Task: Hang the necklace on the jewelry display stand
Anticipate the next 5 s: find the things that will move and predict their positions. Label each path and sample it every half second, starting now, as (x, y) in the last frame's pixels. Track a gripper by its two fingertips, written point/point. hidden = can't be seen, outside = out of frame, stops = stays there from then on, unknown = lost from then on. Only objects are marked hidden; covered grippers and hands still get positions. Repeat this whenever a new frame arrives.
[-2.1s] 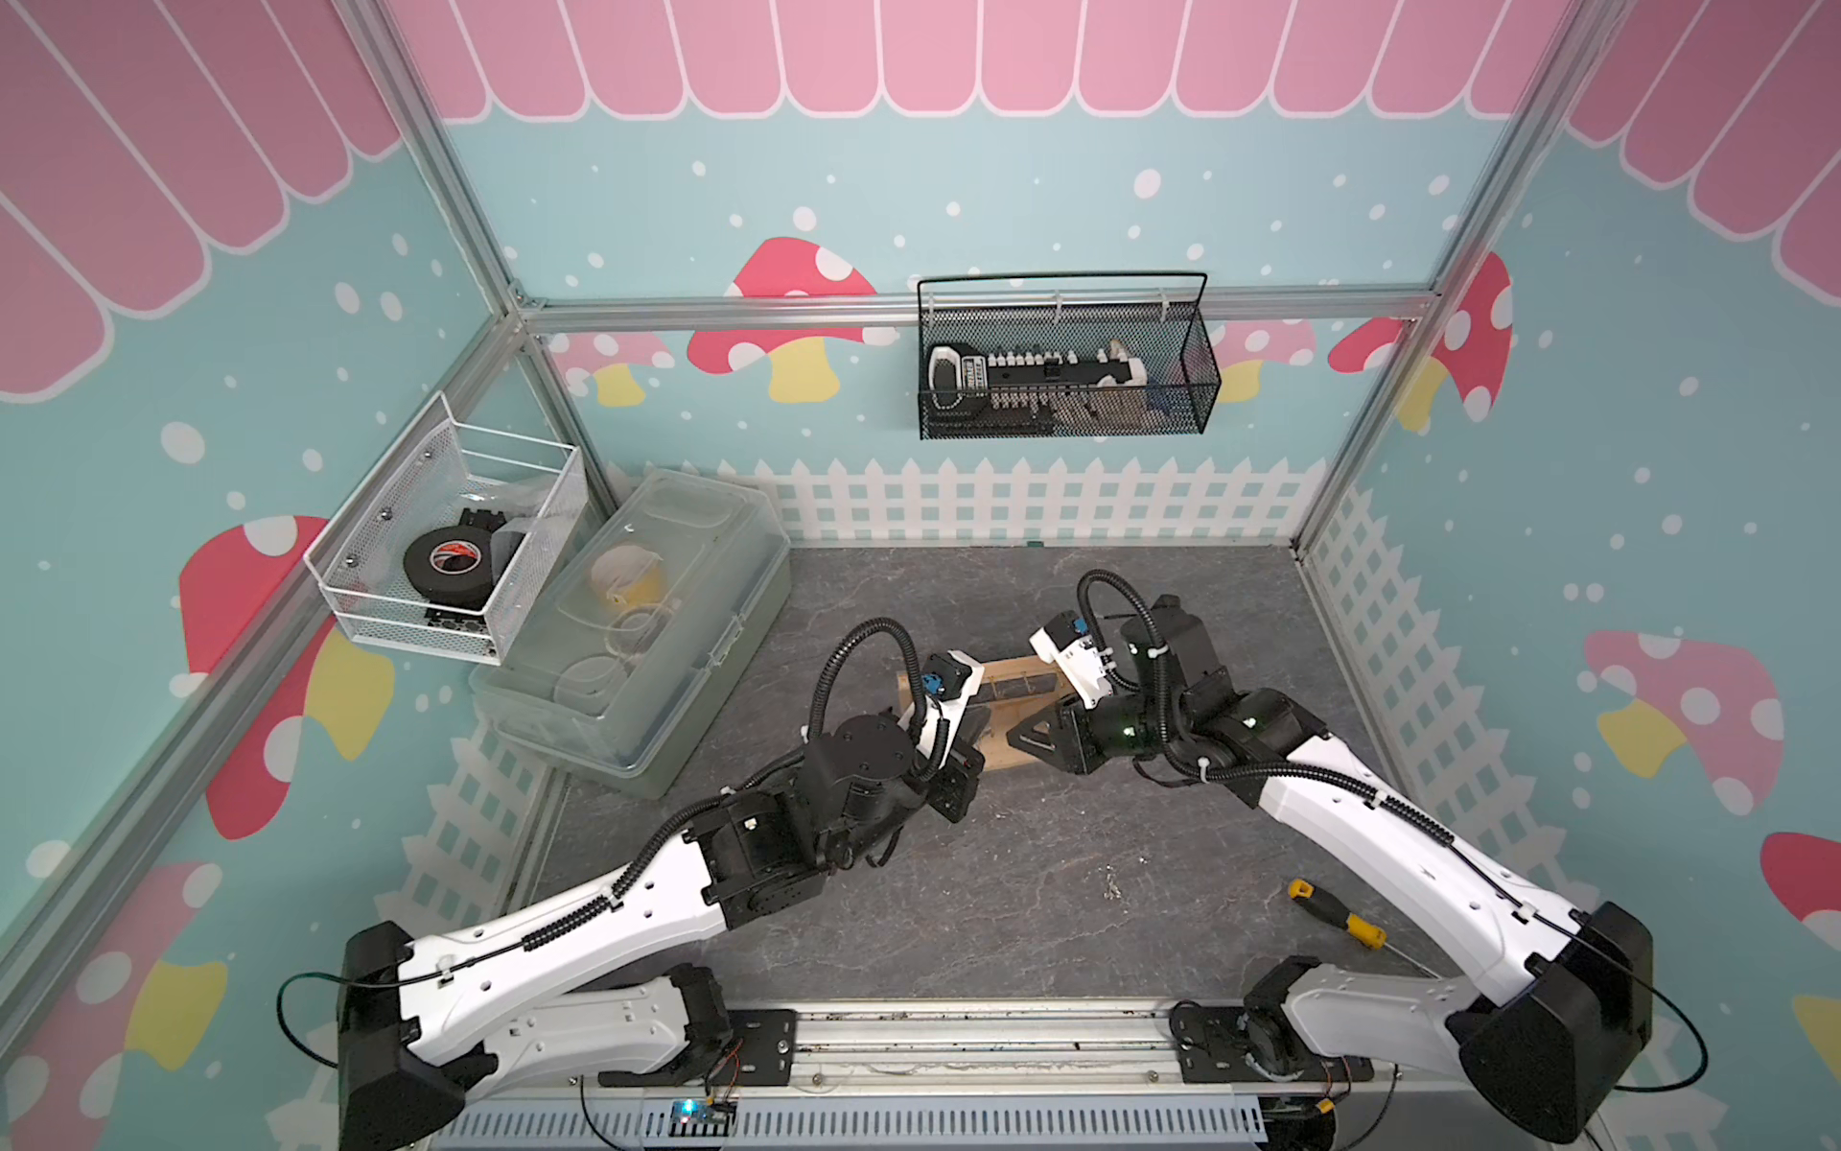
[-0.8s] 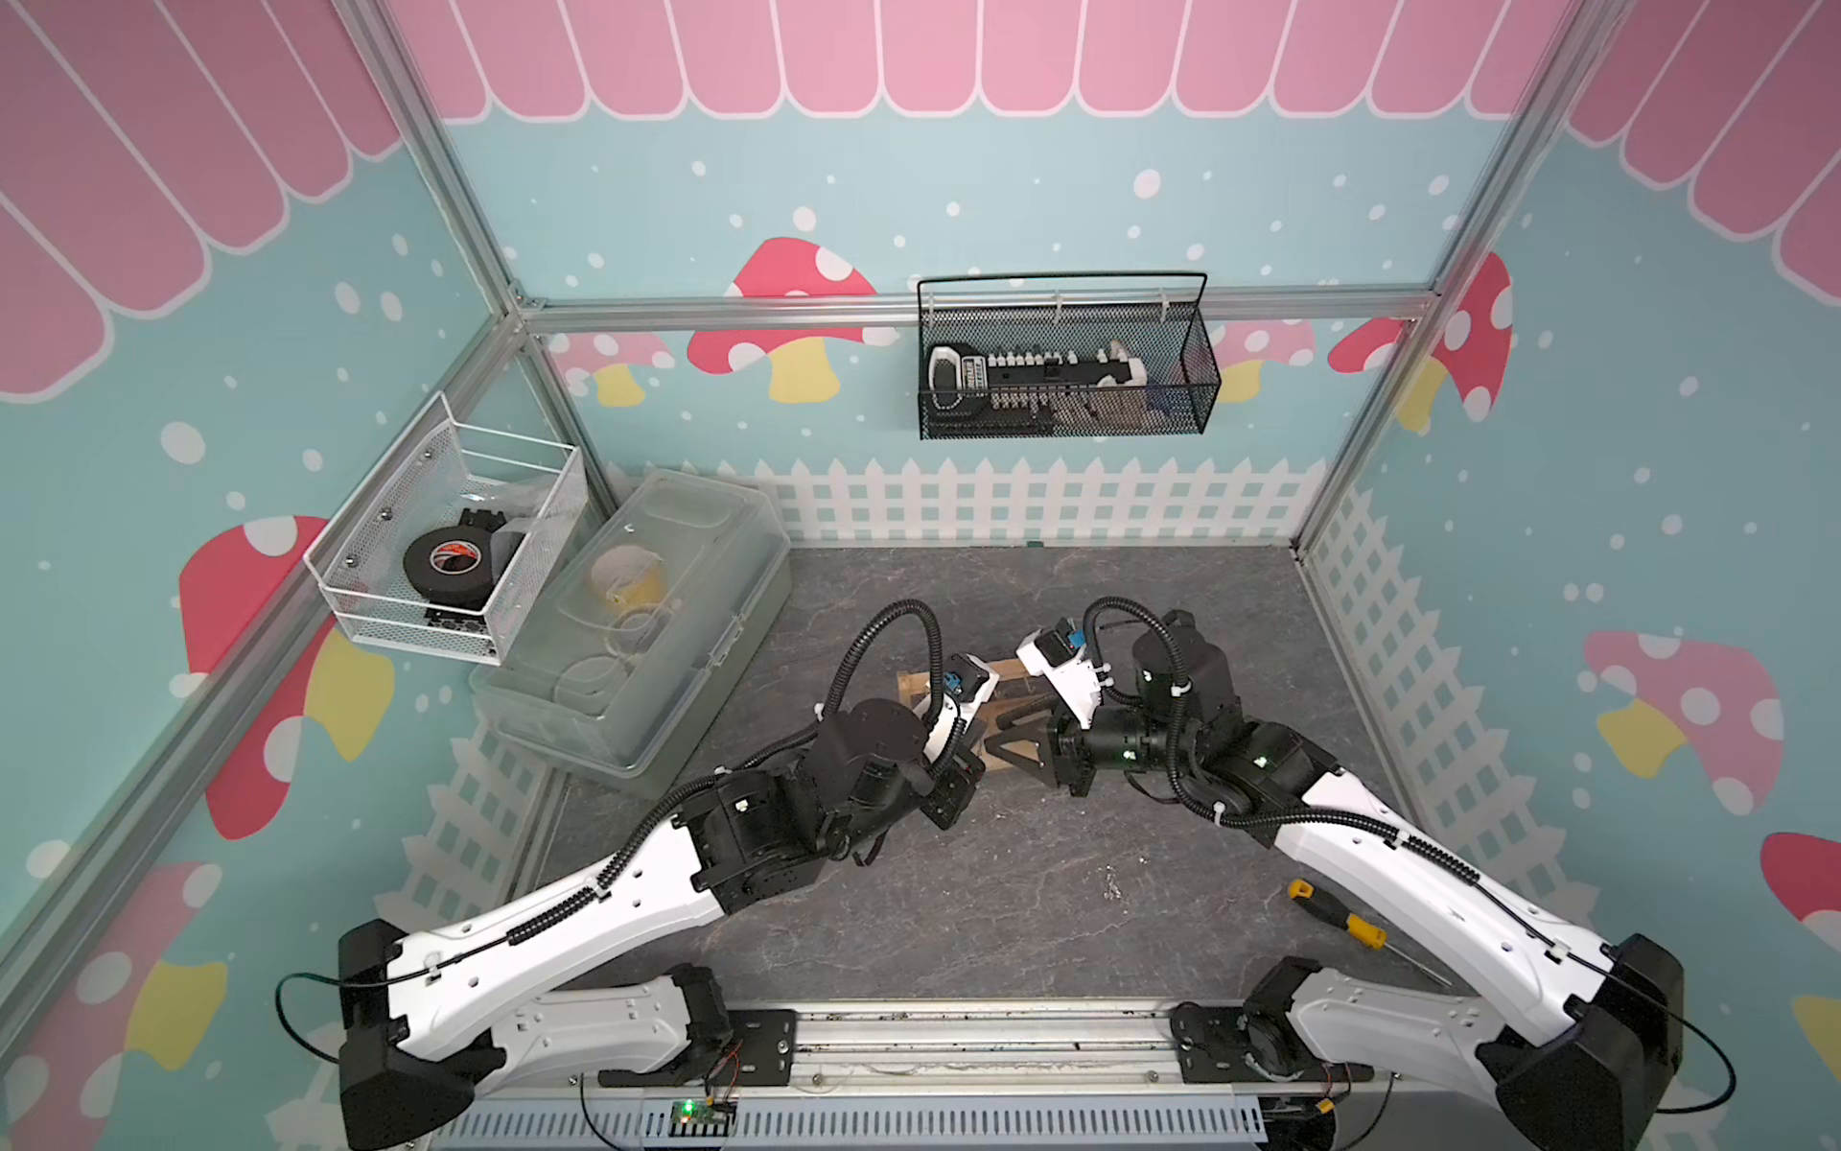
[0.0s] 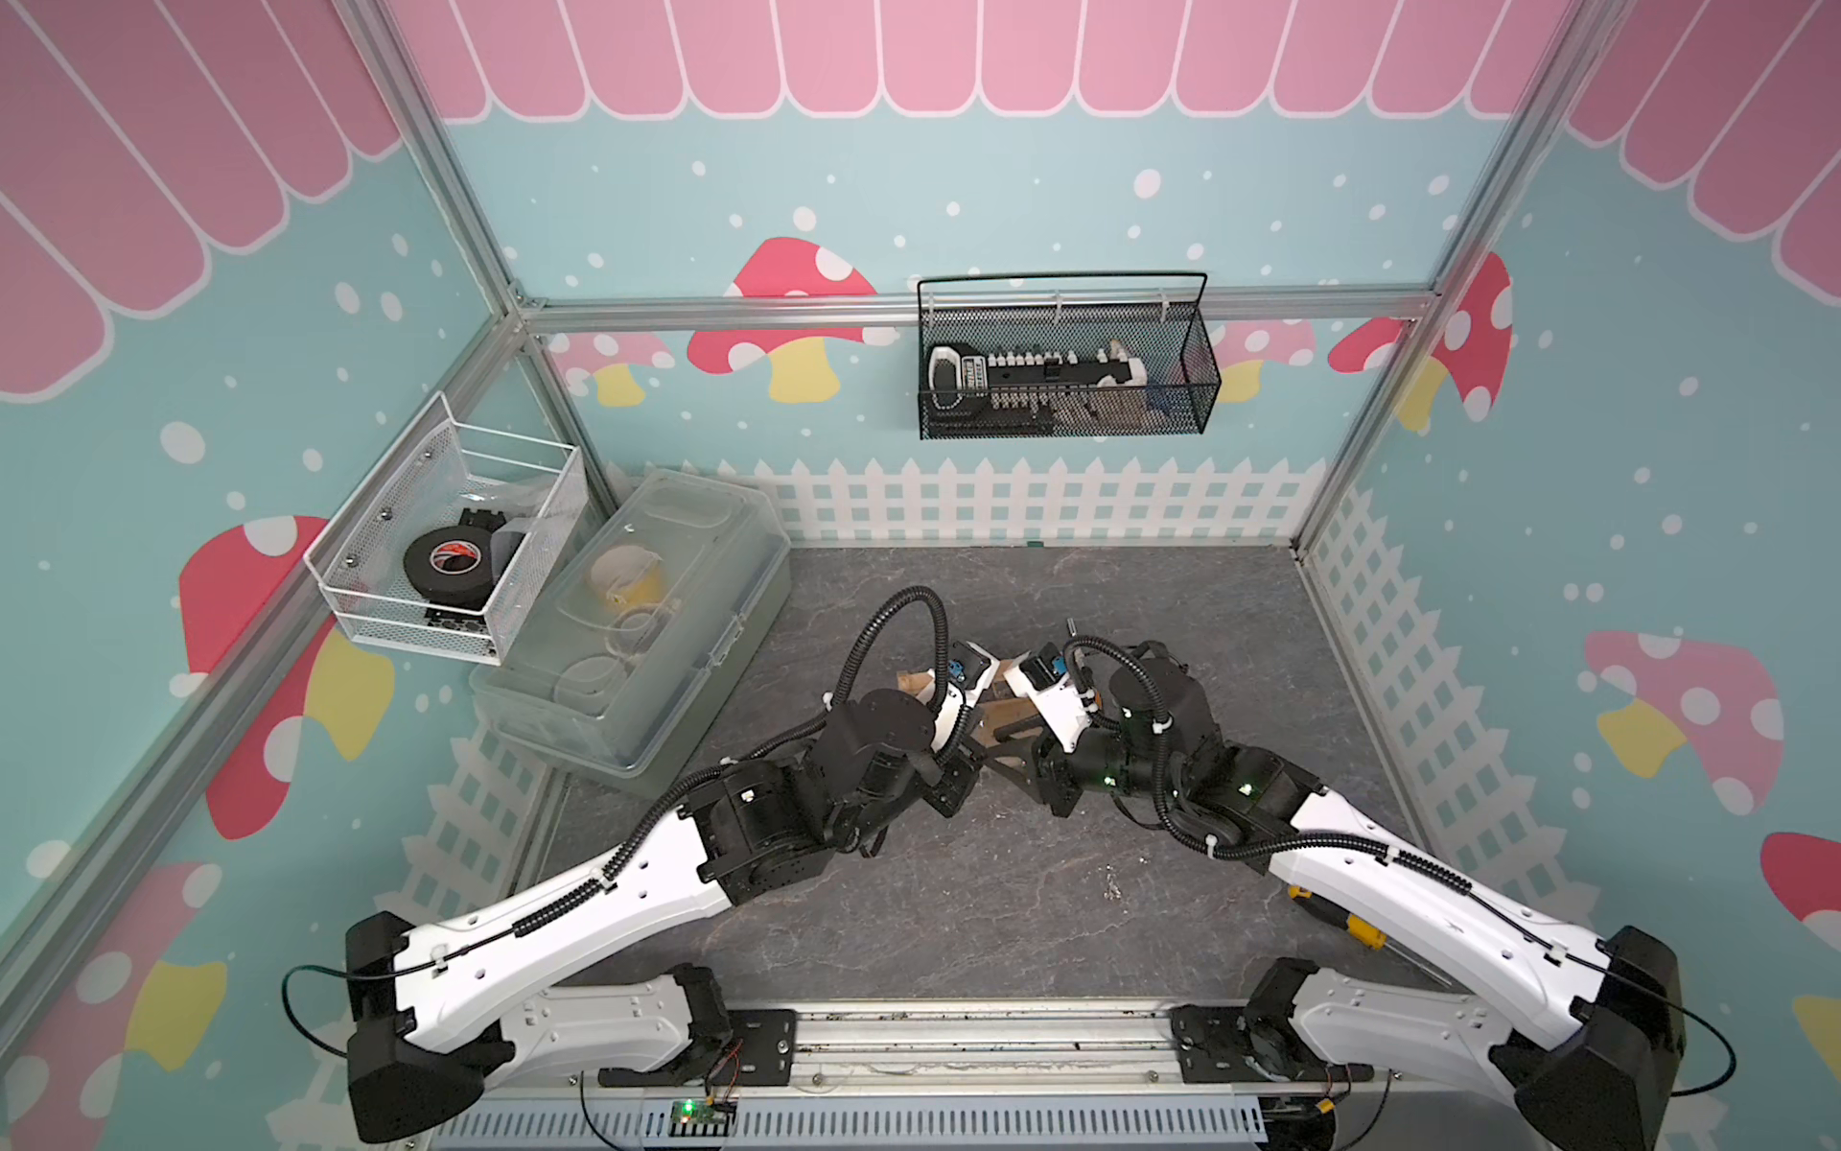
robot's left gripper: (980, 714)/(981, 715) (980, 714)/(981, 714) (981, 715)/(982, 716) (983, 716)/(984, 717) (984, 715)/(984, 716) (984, 712)/(985, 713) (982, 710)/(983, 711) (979, 708)/(980, 708) (973, 704)/(974, 705) (965, 711)/(966, 712) (942, 705)/(943, 705)
robot's right gripper: (981, 755)/(994, 739) (980, 747)/(992, 731) (981, 731)/(990, 719) (979, 727)/(988, 716) (973, 724)/(981, 714) (974, 712)/(981, 704) (973, 713)/(979, 706) (974, 711)/(975, 710) (991, 702)/(992, 701) (983, 707)/(984, 707) (973, 704)/(975, 703)

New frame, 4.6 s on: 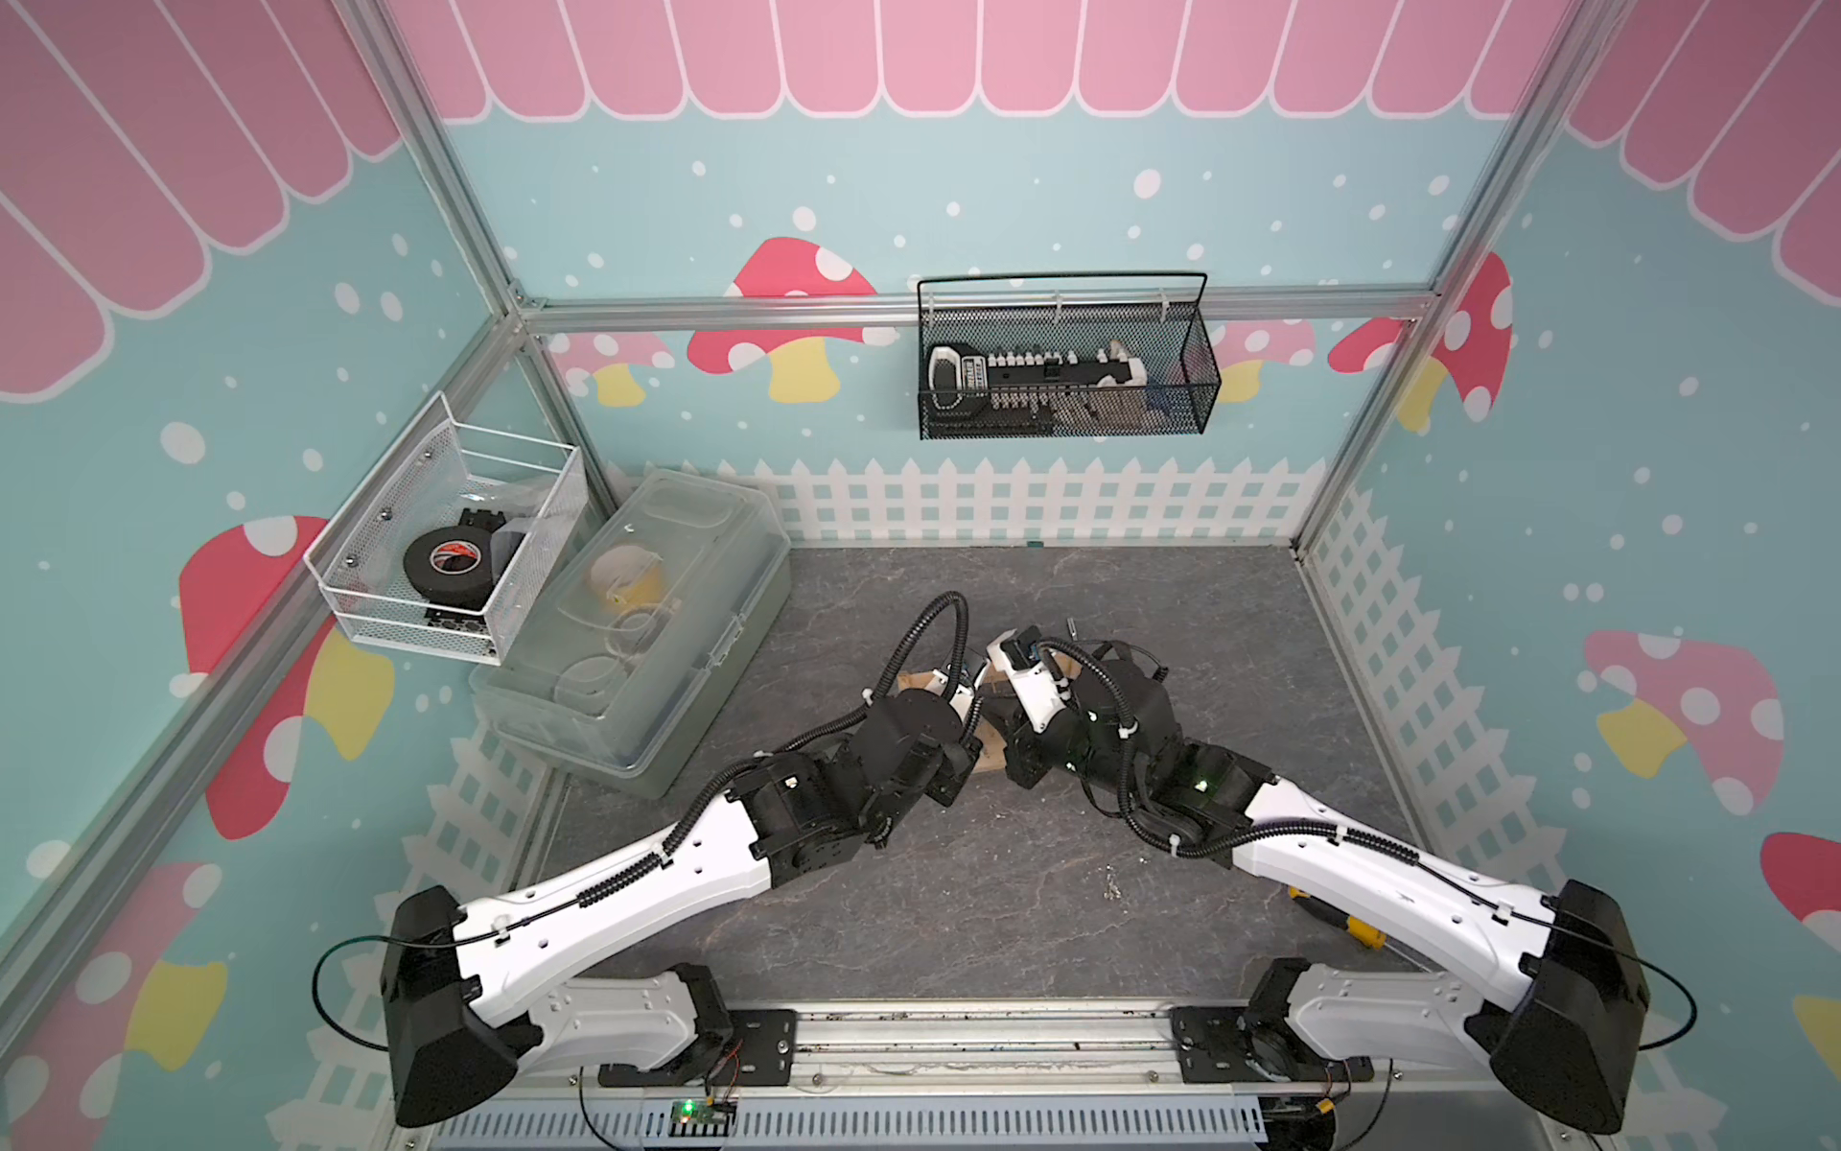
robot's left gripper: (957, 711)/(959, 712) (939, 704)/(941, 704) (951, 702)/(955, 704) (964, 694)/(982, 703) stops

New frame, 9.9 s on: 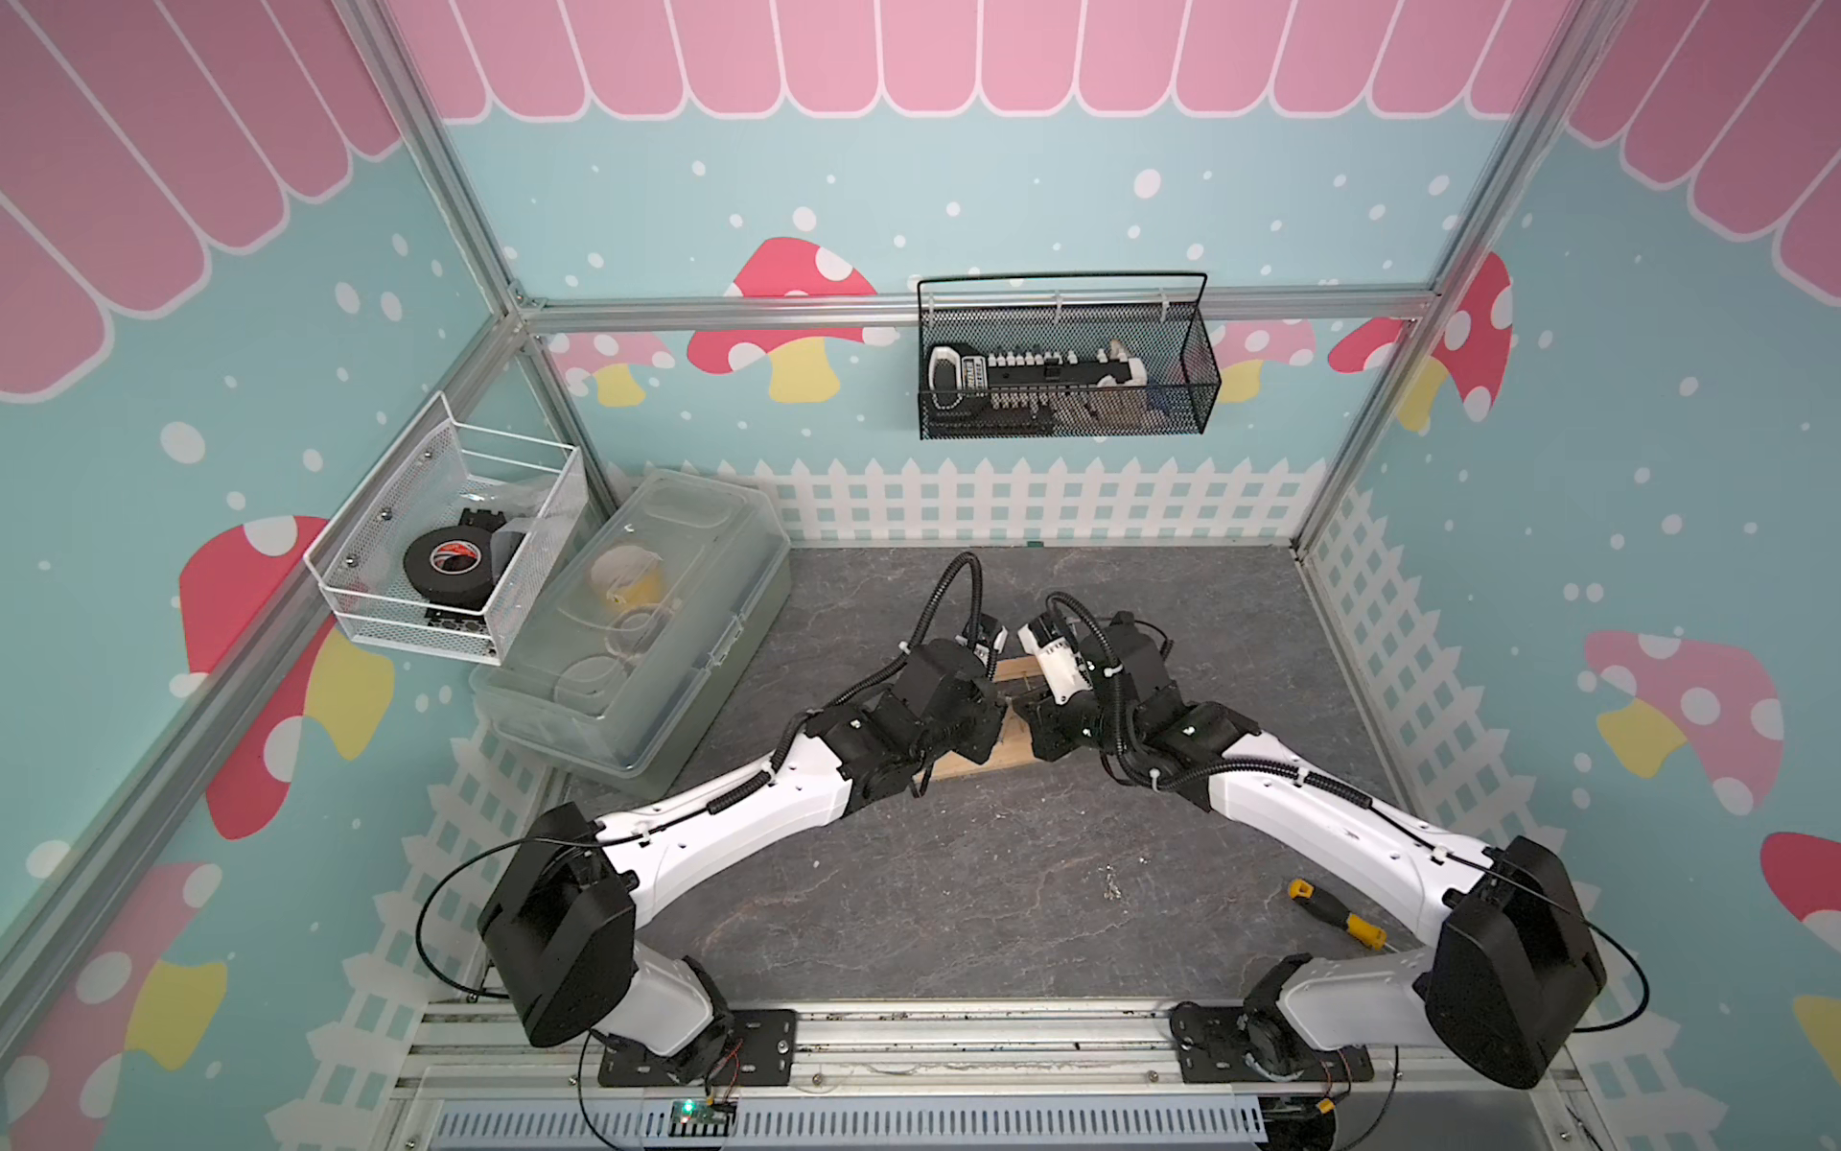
robot's left gripper: (989, 696)/(990, 697) (986, 693)/(987, 694) (984, 687)/(985, 687) (988, 688)/(989, 688) (987, 692)/(988, 693) (978, 690)/(990, 695) (965, 679)/(991, 689) (962, 687)/(983, 695) (957, 699)/(988, 711) stops

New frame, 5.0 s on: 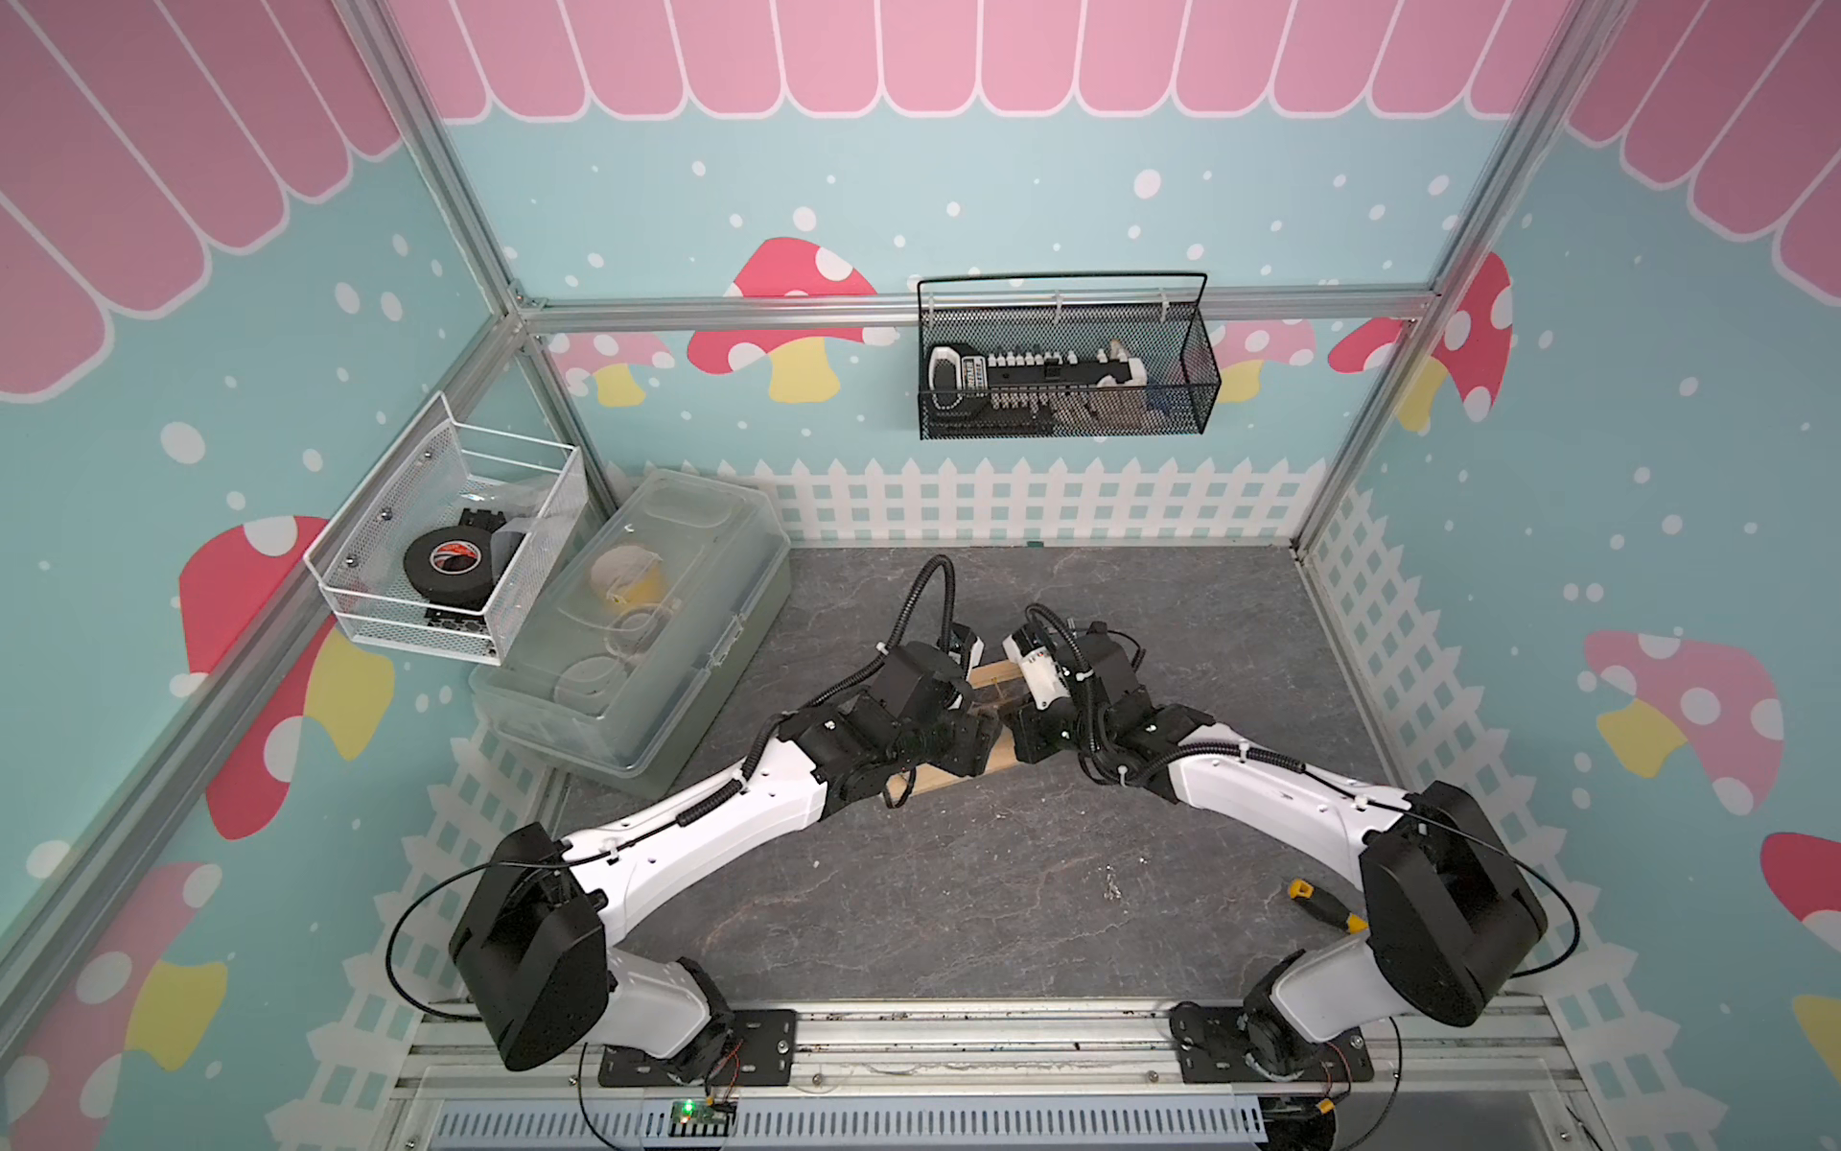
robot's left gripper: (950, 710)/(999, 729) (959, 718)/(996, 733) (961, 716)/(995, 729) (954, 704)/(989, 716) (912, 688)/(949, 693) (892, 683)/(929, 686) (890, 683)/(928, 685) (887, 685)/(926, 688) (884, 688)/(918, 690) stops
robot's right gripper: (1000, 713)/(1001, 713) (1001, 714)/(1002, 713) (1001, 713)/(1002, 713) (995, 718)/(996, 718) (986, 726)/(988, 726) (984, 732)/(984, 731) (980, 734)/(987, 731) (988, 731)/(1002, 725) (1010, 763)/(1020, 758) (993, 761)/(1004, 756) (981, 745)/(991, 741)

